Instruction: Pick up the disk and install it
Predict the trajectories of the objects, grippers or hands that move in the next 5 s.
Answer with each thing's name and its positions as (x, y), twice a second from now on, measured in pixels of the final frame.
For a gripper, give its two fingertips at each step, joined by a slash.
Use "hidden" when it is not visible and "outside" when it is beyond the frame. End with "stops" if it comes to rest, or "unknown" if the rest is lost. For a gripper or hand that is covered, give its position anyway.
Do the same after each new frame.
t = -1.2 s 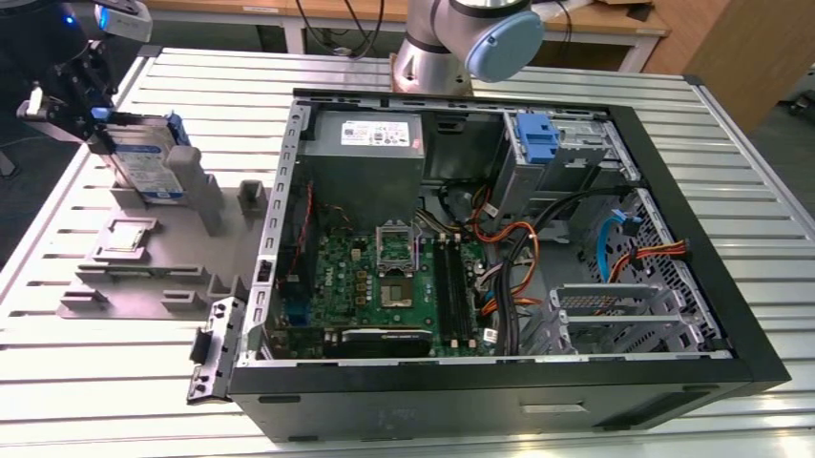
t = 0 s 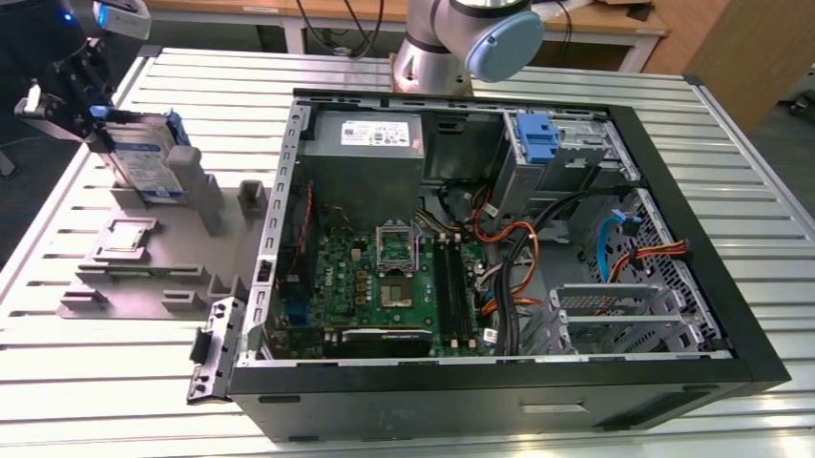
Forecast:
hard disk in blue caddy: (145, 156) (144, 155) (143, 153) (142, 150) (140, 147) (139, 144) (136, 141) (135, 137) (133, 133) (130, 129) (128, 125)
black robot gripper: (112, 150)/(117, 135) (110, 149)/(116, 133) (109, 146)/(114, 131) (107, 143)/(112, 128) (105, 140)/(110, 125) (103, 137)/(108, 121) (101, 134)/(106, 118) (98, 130)/(103, 114) (96, 125)/(101, 110) (93, 120)/(98, 104) (90, 115)/(95, 100)

